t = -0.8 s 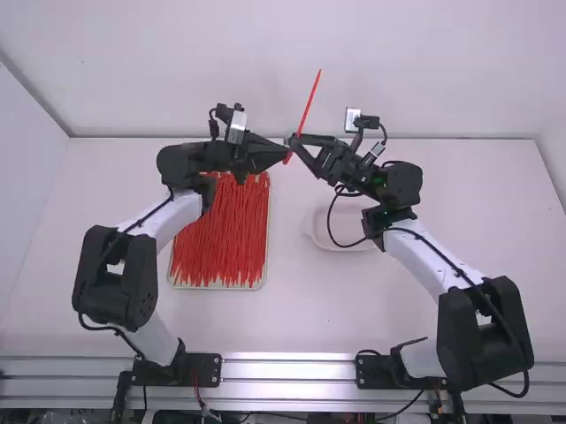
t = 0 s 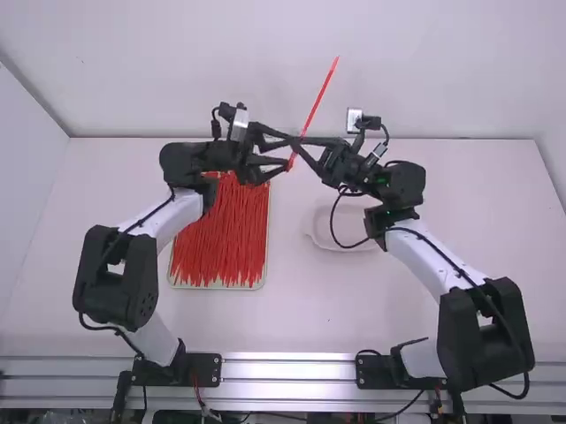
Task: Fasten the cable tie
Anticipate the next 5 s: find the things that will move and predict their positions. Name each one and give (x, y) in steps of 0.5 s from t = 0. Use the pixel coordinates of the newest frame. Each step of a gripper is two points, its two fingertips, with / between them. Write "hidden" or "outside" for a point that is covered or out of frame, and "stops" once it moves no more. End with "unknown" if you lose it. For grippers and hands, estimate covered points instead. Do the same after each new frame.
red cable tie: (311, 116) (325, 135) (338, 154) (343, 180) (346, 203) (343, 213) stops
robot's left gripper: (294, 141)/(292, 162) (271, 144)/(275, 156) (258, 172)/(274, 178) (255, 190)/(271, 196) (255, 190)/(271, 196) (251, 189)/(270, 196) (227, 190)/(252, 196) (203, 187)/(235, 196) (193, 184)/(223, 190) (173, 188)/(196, 191) (174, 214)/(182, 214)
robot's right gripper: (293, 141)/(293, 141) (316, 149)/(316, 149) (327, 174)/(327, 174) (333, 196)/(333, 196) (345, 221)/(345, 221) (332, 223)/(362, 225) (339, 219)/(372, 221) (350, 221)/(386, 222) (379, 221)/(411, 224) (389, 251)/(408, 251) (401, 242)/(409, 242)

